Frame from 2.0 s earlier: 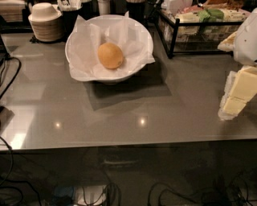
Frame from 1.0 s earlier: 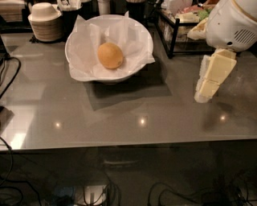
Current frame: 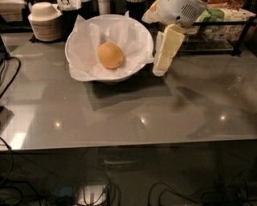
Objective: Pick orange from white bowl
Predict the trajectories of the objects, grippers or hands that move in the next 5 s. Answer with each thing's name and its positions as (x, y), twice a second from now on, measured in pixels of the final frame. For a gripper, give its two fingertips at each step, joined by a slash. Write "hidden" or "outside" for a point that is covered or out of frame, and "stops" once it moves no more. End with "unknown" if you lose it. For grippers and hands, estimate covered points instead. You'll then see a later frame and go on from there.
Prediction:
robot gripper: (158, 74)/(143, 19) (143, 71)/(130, 20) (129, 68)/(118, 21) (118, 64)/(109, 21) (115, 60)/(107, 22) (112, 56)/(105, 23) (111, 54)/(104, 23) (109, 51)/(104, 29) (108, 48)/(105, 34) (108, 51)/(103, 24) (108, 54)/(101, 14)

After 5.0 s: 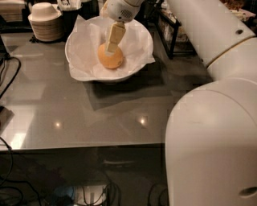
robot gripper: (108, 54)/(101, 14) (111, 59)/(102, 14) (114, 64)/(108, 23) (113, 66)/(107, 28) (109, 68)/(102, 33) (110, 69)/(104, 36) (110, 70)/(105, 37) (111, 71)/(106, 37) (110, 69)/(106, 37) (110, 68)/(106, 38) (110, 68)/(107, 41)

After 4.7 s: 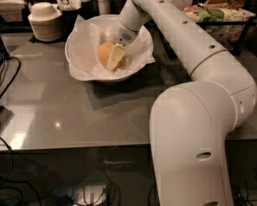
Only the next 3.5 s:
orange: (110, 56) (111, 55) (111, 55) (110, 50) (108, 44) (109, 32) (109, 25) (108, 30)
robot gripper: (110, 69)/(106, 39) (110, 68)/(107, 41) (111, 68)/(108, 42) (110, 63)/(107, 37) (110, 58)/(106, 31) (111, 49)/(105, 17) (114, 45)/(104, 7) (115, 54)/(101, 8)

